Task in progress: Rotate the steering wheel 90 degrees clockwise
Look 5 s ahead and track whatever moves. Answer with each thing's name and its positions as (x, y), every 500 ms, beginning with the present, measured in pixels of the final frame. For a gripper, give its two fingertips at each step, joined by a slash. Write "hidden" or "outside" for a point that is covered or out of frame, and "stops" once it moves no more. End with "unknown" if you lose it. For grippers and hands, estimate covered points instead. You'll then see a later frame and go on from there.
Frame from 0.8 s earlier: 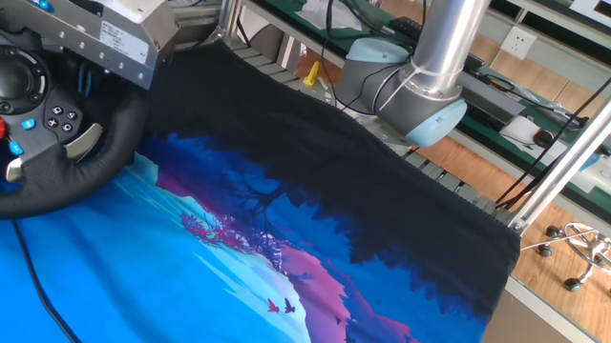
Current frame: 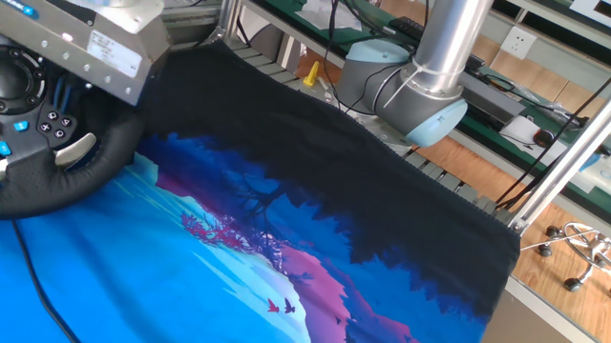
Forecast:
robot gripper: (53, 109)/(62, 111) (83, 94)/(93, 97) (87, 87)/(96, 89) (85, 89)/(93, 92) (74, 105)/(83, 108) (71, 111)/(79, 114) (72, 119)/(81, 122) (82, 121)/(91, 124) (133, 77)/(143, 80) (195, 41)/(206, 44) (251, 29)/(261, 31)

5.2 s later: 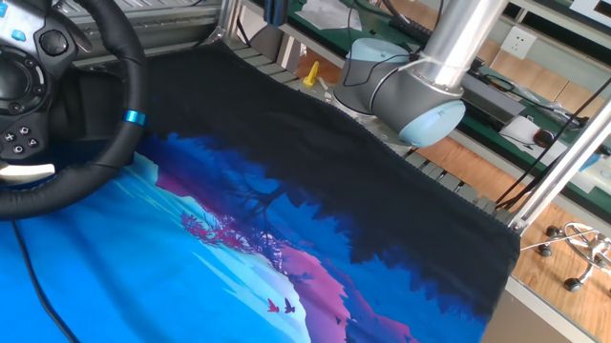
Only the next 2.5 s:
robot gripper: (269, 25)/(279, 27) (263, 32)/(272, 34) (253, 27)/(262, 29) (246, 23)/(255, 25) (241, 23)/(250, 24) (241, 21)/(250, 23)

